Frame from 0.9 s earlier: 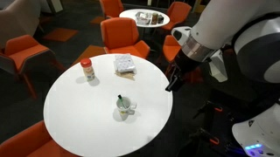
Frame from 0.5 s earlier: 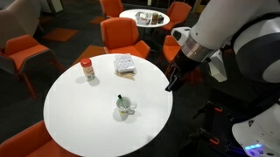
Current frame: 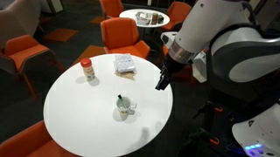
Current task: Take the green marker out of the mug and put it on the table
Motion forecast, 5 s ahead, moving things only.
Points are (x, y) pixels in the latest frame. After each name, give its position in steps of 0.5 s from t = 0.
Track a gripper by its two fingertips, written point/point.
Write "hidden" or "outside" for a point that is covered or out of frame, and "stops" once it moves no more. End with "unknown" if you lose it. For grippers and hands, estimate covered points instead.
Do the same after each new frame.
green marker: (123, 103) (123, 103) (123, 103) (123, 103) (123, 103) (123, 103) (123, 103) (123, 104) (122, 103) (119, 102) (117, 102)
gripper: (161, 74)/(157, 88) (143, 82)/(138, 92) (129, 93)/(124, 102) (120, 99)/(115, 106) (119, 98)/(114, 105) (121, 100)/(117, 104) (125, 99)/(120, 104) (126, 101)/(122, 105) (122, 102)/(119, 105) (119, 102)/(119, 102) (117, 97)/(116, 97)

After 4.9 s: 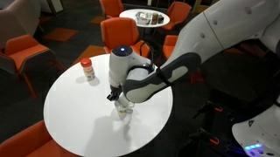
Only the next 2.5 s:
green marker: (117, 101) (118, 104) (121, 116) (127, 127) (129, 128) (130, 128)
gripper: (116, 98)/(116, 98) (115, 101)/(115, 101) (118, 114)/(118, 115) (124, 126)/(124, 127) (130, 127)/(130, 130) (122, 113)/(125, 124)

